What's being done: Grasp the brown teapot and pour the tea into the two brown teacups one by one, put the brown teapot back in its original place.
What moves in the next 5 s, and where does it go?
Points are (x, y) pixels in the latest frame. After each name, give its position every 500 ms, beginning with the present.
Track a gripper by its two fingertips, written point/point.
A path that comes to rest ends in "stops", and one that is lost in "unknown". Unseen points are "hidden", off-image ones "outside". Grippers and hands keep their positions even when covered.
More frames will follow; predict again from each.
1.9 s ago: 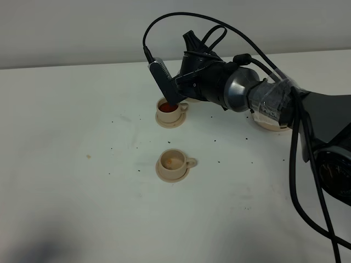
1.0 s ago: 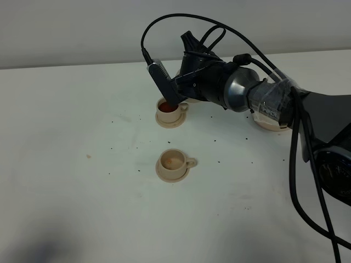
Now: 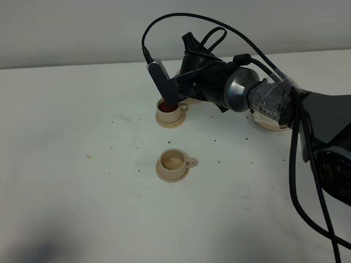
brown teapot: (194, 87) (197, 85) (200, 90) (200, 102) (195, 109) (196, 110) (208, 113) (224, 117) (232, 127) (223, 136) (212, 142)
black robot gripper: (210, 83)/(207, 77) (214, 87)/(213, 80) (218, 96)/(219, 89) (220, 111)/(222, 104) (216, 117)/(218, 111) (216, 118)/(218, 112) (228, 122)/(231, 115) (245, 127)/(249, 120) (254, 139)/(257, 132) (246, 146)/(249, 139) (235, 149)/(236, 141)

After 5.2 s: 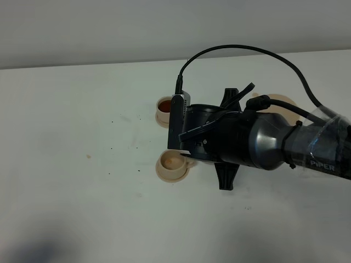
brown teapot: (208, 144) hidden hidden hidden hidden (204, 148) (203, 148) (201, 146) (199, 142) (199, 139) (198, 138)
black robot gripper: (231, 150)/(232, 142) (228, 150)/(228, 142) (226, 150)/(225, 142) (225, 149)/(223, 141) (224, 148)/(223, 141) (224, 148)/(221, 140) (222, 147)/(220, 139) (221, 144)/(218, 136) (219, 139)/(216, 131) (218, 136)/(215, 129) (218, 133)/(215, 126)

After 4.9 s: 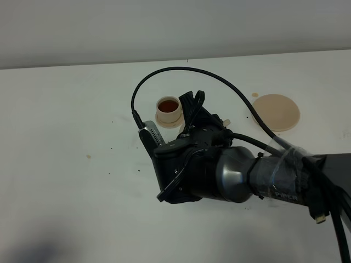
black robot gripper: (218, 133)/(215, 126) (217, 133)/(214, 126) (217, 133)/(213, 125) (216, 131)/(212, 124) (216, 130)/(212, 124) (216, 128)/(212, 122) (215, 128)/(211, 121) (213, 128)/(209, 122) stops

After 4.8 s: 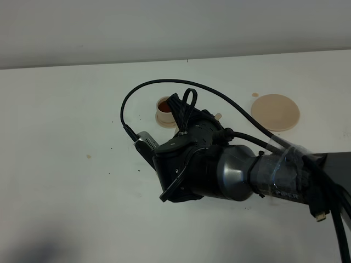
brown teapot: (195, 135) (195, 135) (194, 135) (193, 134) (192, 133) (193, 133) (194, 131) (190, 135) (189, 147) (194, 160) (199, 168)
black robot gripper: (213, 128)/(208, 122) (213, 128)/(208, 122) (212, 127)/(208, 121) (211, 126)/(206, 120) (210, 125)/(205, 119) (212, 126)/(208, 120) (217, 130)/(214, 122) (212, 142)/(213, 135) (211, 159)/(214, 152) (216, 173)/(220, 166) (221, 181)/(225, 174)

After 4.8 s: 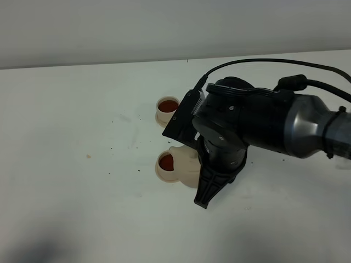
brown teapot: (197, 165) (200, 171) (203, 177) (208, 169) (223, 149) (254, 113) (283, 81) (280, 99) (274, 103) (275, 104) (277, 104)
black robot gripper: (220, 179)/(224, 172) (222, 184)/(226, 178) (225, 190)/(229, 184) (230, 183)/(234, 176) (243, 164)/(248, 158) (271, 130)/(276, 126) (296, 101)/(301, 97) (291, 118)/(296, 115) (286, 121)/(291, 117) (285, 121)/(292, 117) (279, 125)/(302, 113)

